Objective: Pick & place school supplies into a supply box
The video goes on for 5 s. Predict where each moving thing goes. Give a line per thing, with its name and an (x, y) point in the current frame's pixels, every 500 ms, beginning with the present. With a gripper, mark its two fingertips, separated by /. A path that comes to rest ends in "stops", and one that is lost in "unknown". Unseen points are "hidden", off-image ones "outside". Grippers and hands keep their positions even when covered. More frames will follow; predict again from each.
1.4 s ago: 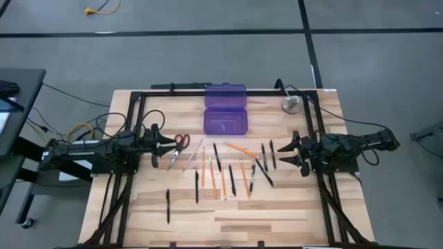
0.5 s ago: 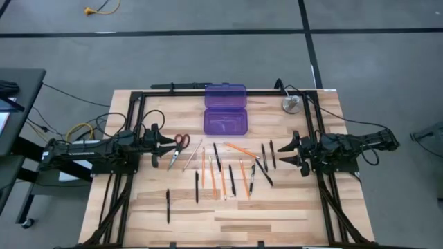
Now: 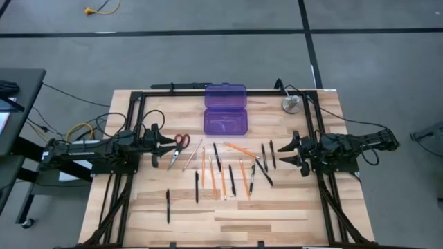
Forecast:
robot's left gripper: (177, 142)/(177, 147) (177, 141)/(177, 146) (176, 136)/(176, 140) (178, 137)/(179, 141) (182, 130)/(185, 133) (182, 136)/(186, 140) (182, 141)/(185, 144) (180, 136)/(183, 139) (189, 142)/(192, 145) stops
robot's right gripper: (279, 159)/(277, 152) (279, 159)/(277, 151) (284, 151)/(282, 142) (290, 146)/(288, 138) (280, 136)/(281, 129) (277, 147)/(277, 139) (273, 155)/(273, 148) stops

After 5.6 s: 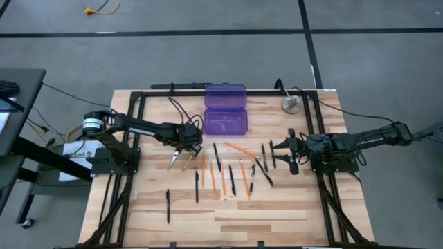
red-handled scissors: (178, 149) (179, 149) (179, 149) (177, 148) (177, 147) (179, 141) (190, 130) hidden hidden (228, 124) (228, 124)
robot's left gripper: (187, 140)/(190, 143) (186, 143)/(190, 145) (186, 143)/(189, 145) (187, 144)/(188, 145) (188, 141)/(189, 141) (191, 138)/(191, 138) (203, 127)/(203, 127) (225, 116)/(225, 116) (239, 120)/(239, 121) (239, 127)/(239, 127) (239, 126)/(240, 128)

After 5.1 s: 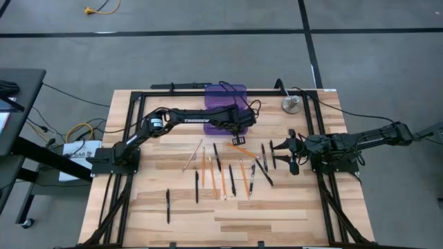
robot's left gripper: (239, 126)/(240, 127) (240, 125)/(240, 127) (235, 124)/(237, 130) (217, 121)/(220, 128) (191, 138)/(197, 143) (168, 179)/(174, 182) (167, 193)/(174, 196) (164, 201)/(171, 202) stops

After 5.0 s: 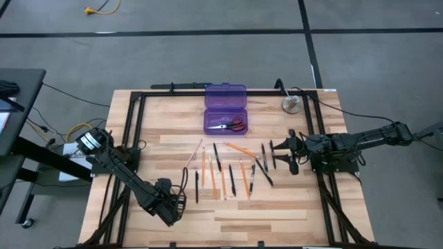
black pen: (168, 206) (168, 206) (168, 206) (167, 206) hidden hidden (197, 134) (206, 123) (213, 120) (219, 117) (221, 119)
robot's left gripper: (165, 202)/(172, 202) (164, 203)/(171, 204) (165, 203)/(172, 204) (169, 202)/(170, 202) (169, 196)/(170, 196) (169, 178)/(170, 178) (190, 139)/(190, 140) (210, 107)/(210, 108) (220, 100)/(221, 100) (230, 111)/(230, 112) (228, 117)/(228, 118)

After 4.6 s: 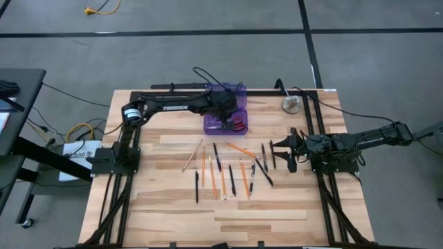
robot's left gripper: (231, 114)/(231, 115) (227, 118)/(227, 119) (226, 117)/(228, 122) (212, 112)/(215, 117) (194, 135)/(198, 139) (192, 149)/(196, 153) (191, 151)/(194, 155) (190, 153)/(194, 157) (190, 156)/(194, 160) (192, 158)/(193, 158) (192, 153)/(192, 153)

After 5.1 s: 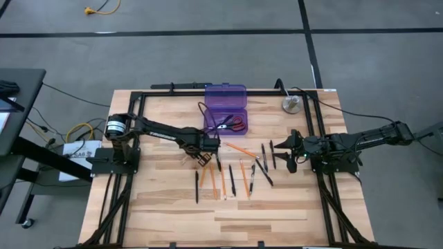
pale pink pencil: (195, 150) (203, 133) (211, 117) (220, 111) (225, 117) (225, 123) stops
robot's left gripper: (192, 151)/(192, 151) (203, 138)/(203, 138) (215, 119)/(215, 120) (223, 112)/(223, 112) (226, 120)/(226, 120) (225, 121)/(226, 123) (223, 118)/(225, 122) (208, 124)/(211, 128) (194, 154)/(197, 158) (191, 181)/(195, 184) (190, 189)/(194, 190)

